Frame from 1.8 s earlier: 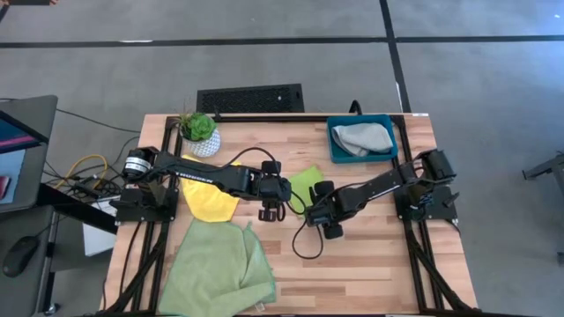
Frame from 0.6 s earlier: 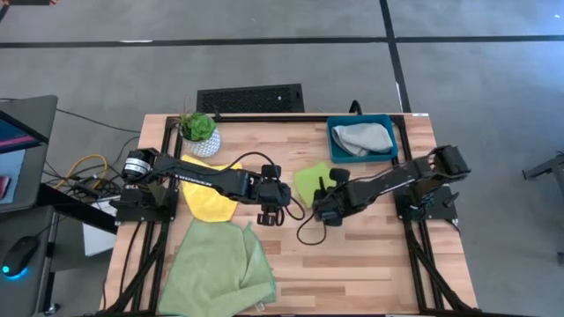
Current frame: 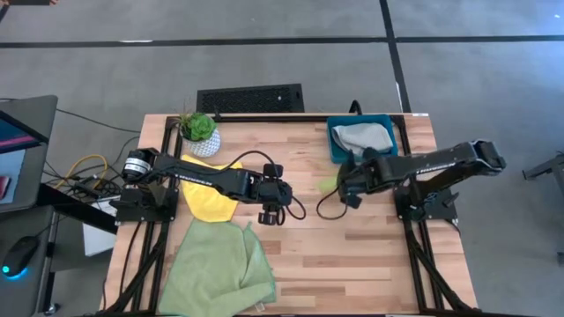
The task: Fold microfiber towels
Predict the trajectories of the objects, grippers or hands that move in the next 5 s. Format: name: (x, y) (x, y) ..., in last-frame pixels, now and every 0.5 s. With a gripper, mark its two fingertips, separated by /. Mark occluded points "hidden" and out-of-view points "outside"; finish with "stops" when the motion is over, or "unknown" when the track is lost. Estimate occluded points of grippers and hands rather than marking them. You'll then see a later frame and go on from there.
lime green towel: (340, 179) (361, 154) (364, 145) (363, 142) (363, 138) (362, 135) stops
yellow towel: (211, 189) (211, 189) (211, 189) (211, 189) (211, 189) (211, 189) (213, 189) (218, 189) (223, 189) stops
robot's left gripper: (283, 191)/(282, 200) (284, 191)/(282, 200) (284, 191)/(283, 200) (287, 188)/(286, 197) (287, 187)/(286, 196) (283, 181)/(284, 190) (245, 178)/(249, 186) (215, 195)/(221, 201) (226, 192)/(231, 199) (250, 191)/(254, 197) (240, 185)/(245, 192)
robot's right gripper: (352, 175)/(352, 175) (365, 145)/(365, 145) (367, 125)/(367, 125) (366, 121)/(367, 121) (365, 123)/(366, 120) (364, 122)/(370, 112) (339, 142)/(345, 130) (316, 181)/(317, 166) (311, 183)/(313, 168) stops

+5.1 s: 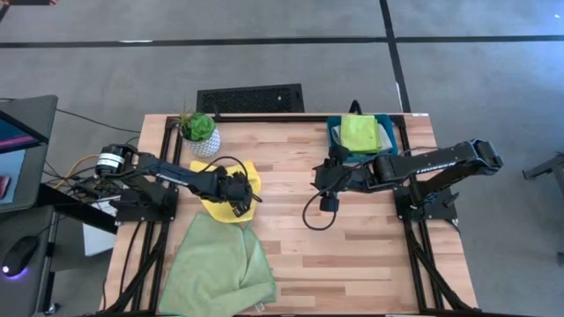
yellow towel: (227, 189) (232, 190) (252, 190) (263, 189) (264, 189) stops
robot's left gripper: (237, 188)/(241, 194) (241, 189)/(246, 195) (268, 191)/(270, 198) (282, 190)/(284, 198) (258, 190)/(260, 198) (243, 193)/(247, 201) (241, 195)/(245, 203) (241, 195)/(245, 202) (240, 195)/(245, 202) (237, 193)/(242, 200) (228, 176)/(233, 181)
robot's right gripper: (312, 183)/(314, 168) (312, 183)/(314, 168) (312, 183)/(314, 168) (312, 183)/(314, 169) (302, 198)/(302, 184) (285, 176)/(289, 164) (285, 167)/(288, 157) (286, 164)/(290, 154) (287, 167)/(290, 158) (289, 164)/(289, 163) (289, 167)/(289, 167)

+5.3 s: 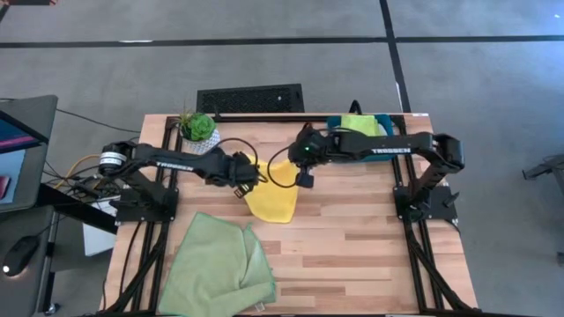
yellow towel: (270, 188) (275, 184) (274, 183) (277, 182) (285, 179) (285, 179) (285, 178) (285, 175) (285, 163) (280, 130) (276, 150)
robot's left gripper: (232, 168)/(236, 173) (253, 166)/(255, 172) (261, 163)/(262, 169) (255, 165)/(255, 171) (250, 159)/(251, 165) (252, 163)/(253, 166) (253, 159)/(254, 163) (251, 157)/(251, 157) (254, 140)/(254, 140) (252, 121)/(252, 121) (247, 158)/(247, 158)
robot's right gripper: (292, 162)/(292, 162) (293, 157)/(293, 157) (294, 158)/(294, 157) (294, 157)/(294, 157) (296, 153)/(296, 152) (296, 153)/(296, 152) (295, 152)/(295, 152) (295, 152)/(295, 152) (299, 130)/(299, 130) (307, 110)/(307, 110) (307, 150)/(307, 149)

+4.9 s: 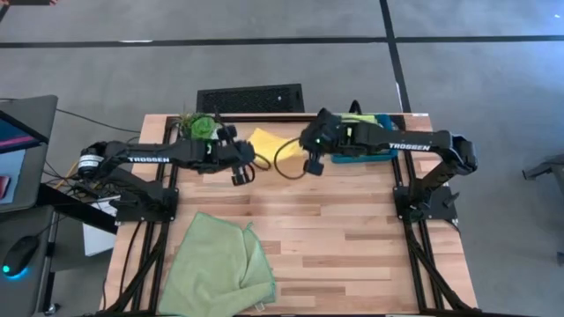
yellow towel: (277, 147) (275, 163) (274, 179) (273, 191) (274, 188) (274, 185) stops
robot's left gripper: (247, 151)/(247, 151) (248, 179)/(248, 179) (243, 207)/(243, 207) (240, 209)/(240, 209) (241, 189)/(241, 189) (241, 177)/(241, 177) (241, 173)/(243, 176) (240, 168)/(243, 175) (234, 196)/(235, 203) (238, 197)/(239, 204) (239, 195)/(241, 202)
robot's right gripper: (306, 143)/(306, 143) (310, 170)/(310, 170) (312, 198)/(312, 197) (311, 200)/(311, 200) (308, 174)/(308, 174) (307, 167)/(307, 166) (306, 167)/(307, 165) (303, 163)/(306, 154) (300, 179)/(303, 168) (299, 195)/(300, 184) (299, 191)/(301, 180)

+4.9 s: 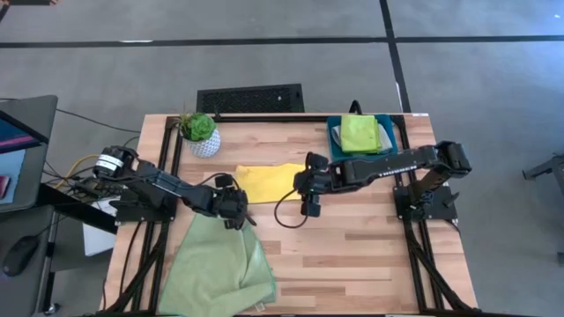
yellow towel: (274, 183) (274, 183) (279, 183) (289, 183) (298, 182) (306, 181) (307, 180) (302, 183) (297, 187) (294, 190) (294, 191)
robot's left gripper: (239, 195)/(240, 202) (240, 198)/(240, 200) (256, 192)/(256, 192) (276, 180)/(276, 180) (294, 177)/(294, 177) (310, 174)/(310, 174) (309, 175)/(309, 175) (293, 183)/(293, 183) (269, 199)/(269, 199) (267, 208)/(267, 208) (266, 217)/(266, 217)
robot's right gripper: (299, 192)/(300, 181) (300, 187)/(302, 176) (306, 182)/(309, 173) (309, 180)/(312, 173) (312, 180)/(315, 172) (319, 178)/(322, 170) (325, 184)/(328, 176) (322, 190)/(324, 183) (317, 198)/(319, 191) stops

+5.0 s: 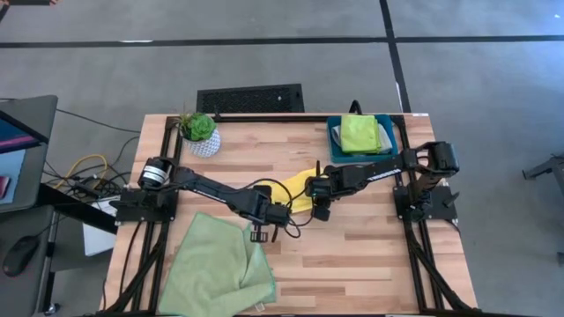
yellow towel: (294, 191) (299, 189) (304, 188) (309, 186) stops
robot's left gripper: (266, 217)/(266, 217) (285, 210)/(285, 210) (301, 191)/(301, 191) (302, 188)/(302, 188) (302, 184)/(302, 184) (299, 185)/(299, 185) (300, 188)/(300, 188) (303, 194)/(303, 194) (305, 194)/(305, 194) (302, 192)/(301, 194) (290, 192)/(288, 199)
robot's right gripper: (317, 200)/(319, 193) (316, 199)/(318, 193) (315, 199)/(317, 193) (315, 190)/(317, 184) (312, 192)/(314, 185) (308, 191)/(310, 184) (308, 190)/(309, 183) (309, 196)/(309, 188) (308, 196)/(308, 191) stops

